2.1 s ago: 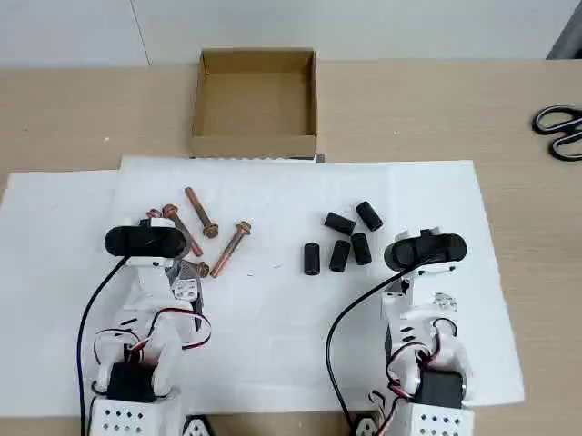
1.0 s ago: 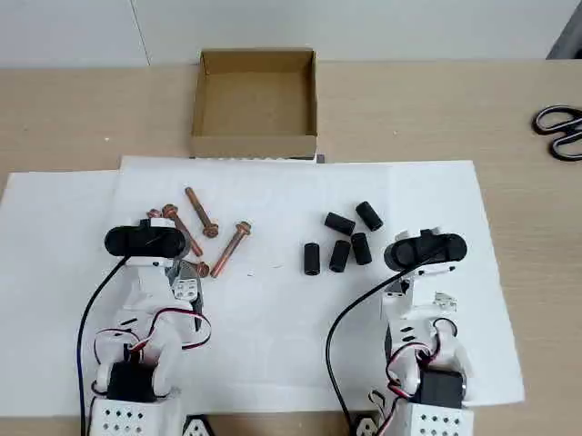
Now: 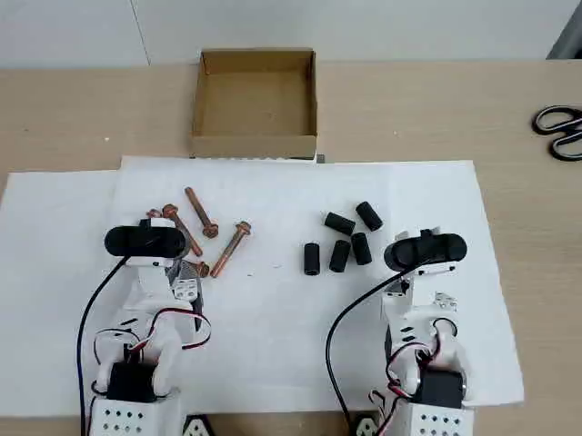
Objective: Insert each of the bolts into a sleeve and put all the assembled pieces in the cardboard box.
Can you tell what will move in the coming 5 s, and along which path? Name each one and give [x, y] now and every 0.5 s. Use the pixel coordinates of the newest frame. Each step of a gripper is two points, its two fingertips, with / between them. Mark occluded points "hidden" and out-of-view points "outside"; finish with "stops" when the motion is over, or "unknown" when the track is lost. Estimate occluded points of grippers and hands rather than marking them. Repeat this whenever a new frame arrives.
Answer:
left gripper: [166, 243]/[175, 244] [166, 243]/[175, 244] [164, 237]/[173, 238] [162, 229]/[171, 229] [173, 236]/[182, 239] [157, 239]/[178, 243] [153, 237]/[181, 242] [153, 235]/[181, 238] [153, 234]/[181, 237] [153, 234]/[181, 237] [155, 237]/[184, 242]
right gripper: [401, 234]/[410, 233] [397, 235]/[406, 233] [398, 228]/[408, 226] [400, 219]/[411, 217] [384, 223]/[400, 213] [364, 223]/[386, 207] [353, 221]/[377, 204] [350, 219]/[374, 203] [351, 225]/[375, 207] [359, 231]/[370, 212] [370, 232]/[374, 214]

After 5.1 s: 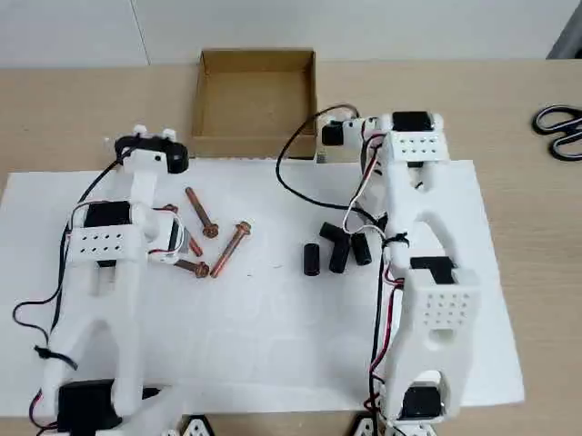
black cylindrical sleeve: [377, 223] [392, 215] [423, 249] [424, 259] [424, 261] [424, 261] [424, 261] hidden hidden hidden [327, 253]
copper flange bolt: [231, 249] [231, 249] [231, 249] [231, 249] [230, 249] [228, 243] [224, 233] [216, 223] hidden [247, 187] [237, 162]
left gripper: [156, 238]/[185, 243] [155, 211]/[185, 217] [196, 229]/[225, 242] [214, 227]/[242, 241] [219, 230]/[245, 245] [223, 231]/[242, 242] [224, 225]/[234, 230] [214, 203]/[225, 207] [204, 165]/[216, 167] [237, 163]/[249, 158] [222, 149]/[236, 141]
right gripper: [372, 232]/[376, 214] [382, 223]/[387, 206] [413, 252]/[421, 238] [413, 260]/[422, 247] [413, 263]/[422, 249] [413, 263]/[422, 249] [409, 260]/[420, 247] [389, 250]/[407, 239] [374, 257]/[393, 246] [331, 268]/[349, 254] [316, 264]/[336, 252]

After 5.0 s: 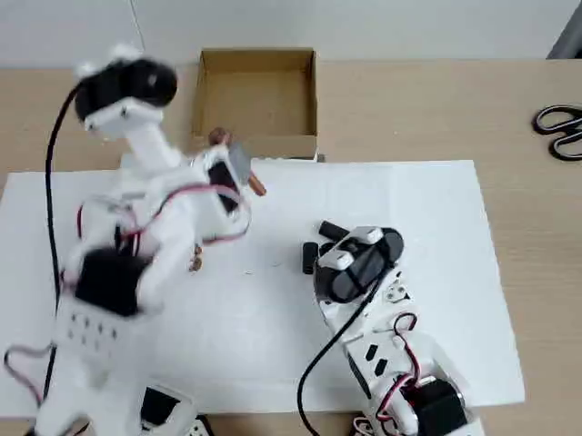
black cylindrical sleeve: [327, 253] [309, 261] [309, 264] [308, 267] [307, 268] [307, 267] [309, 267] [310, 271] [309, 272] [313, 272] hidden
copper flange bolt: [237, 162] [253, 210] [270, 229] [287, 249] [280, 243] [282, 245] [287, 248] [290, 252] [295, 263] [304, 270] [327, 257]
left gripper: [222, 149]/[236, 141] [235, 203]/[251, 194] [253, 219]/[271, 213] [272, 235]/[291, 233] [265, 230]/[285, 228] [267, 231]/[286, 229] [271, 234]/[290, 232] [274, 239]/[293, 237] [273, 248]/[297, 250] [249, 241]/[301, 258] [174, 227]/[186, 230]
right gripper: [316, 264]/[336, 252] [296, 266]/[318, 254] [296, 271]/[318, 258] [296, 276]/[317, 262] [294, 275]/[316, 262] [295, 275]/[317, 261] [297, 276]/[319, 262] [298, 279]/[320, 265] [297, 280]/[319, 265] [301, 281]/[323, 266] [317, 266]/[339, 253]

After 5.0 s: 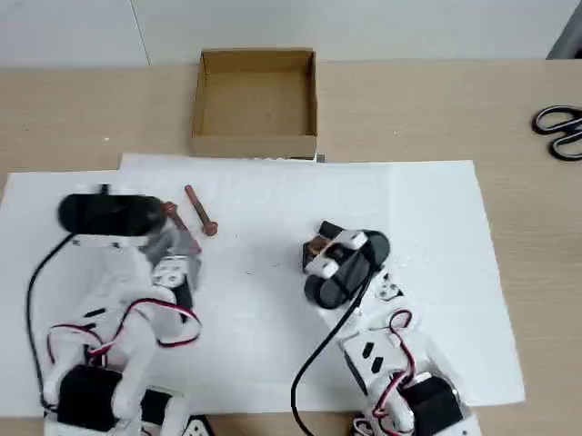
copper flange bolt: [327, 257] hidden [356, 209] [328, 110] [299, 84] hidden [300, 99] stops
left gripper: [174, 227]/[186, 230] [151, 246]/[162, 247] [164, 249]/[174, 250] stops
right gripper: [317, 266]/[339, 253] [347, 248]/[367, 237] [344, 209]/[364, 202] [319, 117]/[338, 111] [293, 95]/[311, 89] [287, 103]/[311, 95] [290, 133]/[317, 123] [303, 186]/[330, 173] [324, 228]/[350, 212] [340, 249]/[364, 230] [346, 253]/[366, 239]

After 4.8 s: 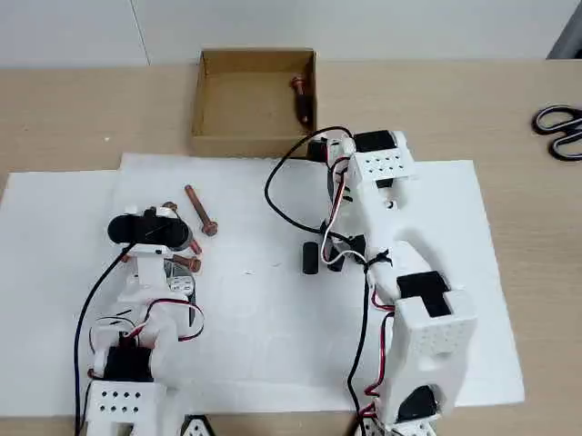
black cylindrical sleeve: [358, 248] [359, 250] [362, 245] [375, 250] [410, 276] [429, 301] [430, 304] [430, 303] hidden [412, 272] [374, 275]
copper flange bolt: [141, 233] [141, 233] [141, 233] [141, 233] hidden [141, 233] [141, 233] [142, 232] [138, 222] [128, 194] [155, 205]
left gripper: [163, 246]/[173, 247] [163, 246]/[173, 247] [163, 246]/[173, 247] [151, 235]/[171, 237] [140, 216]/[169, 222] [130, 223]/[156, 233] [131, 223]/[152, 233] [138, 223]/[152, 229] [136, 215]/[148, 220] [125, 177]/[138, 181] [145, 188]/[161, 188]
right gripper: [344, 253]/[366, 234] [349, 253]/[367, 245] [353, 248]/[371, 241] [365, 250]/[384, 245] [400, 272]/[420, 273] [419, 295]/[439, 300] [420, 298]/[440, 303] [420, 298]/[440, 302] [422, 292]/[442, 297] [402, 276]/[427, 275] [359, 277]/[384, 271]

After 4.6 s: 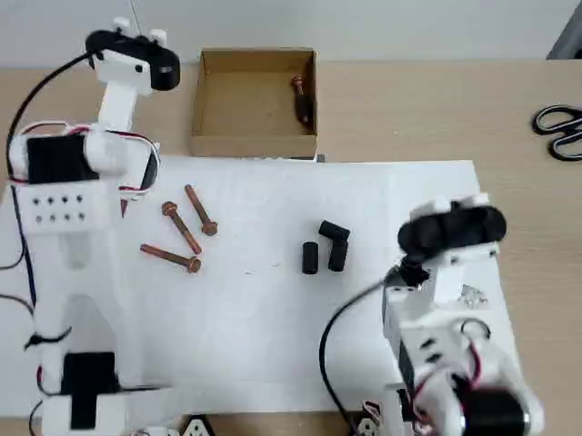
black cylindrical sleeve: [412, 272] [364, 276] [316, 280] [290, 284] [286, 284] [287, 284] [288, 286] [288, 289] [288, 291] hidden hidden
copper flange bolt: [125, 188] [162, 209] [199, 229] [236, 250] [254, 259] [262, 256] [268, 265] [275, 278] [282, 290] hidden hidden
left gripper: [122, 168]/[135, 172] [150, 192]/[167, 191] [179, 217]/[199, 211] [217, 235]/[238, 231] [236, 243]/[256, 239] [244, 240]/[264, 236] [248, 244]/[270, 249] [251, 251]/[275, 267] [254, 258]/[281, 284] [230, 257]/[251, 275] [200, 255]/[213, 259]
right gripper: [397, 272]/[423, 270] [350, 278]/[374, 271] [302, 284]/[325, 273] [275, 287]/[300, 276] [271, 288]/[296, 276] [271, 289]/[296, 277] [272, 293]/[297, 279] [274, 297]/[298, 282] [276, 301]/[299, 285] [299, 283]/[321, 270] [326, 261]/[347, 250]

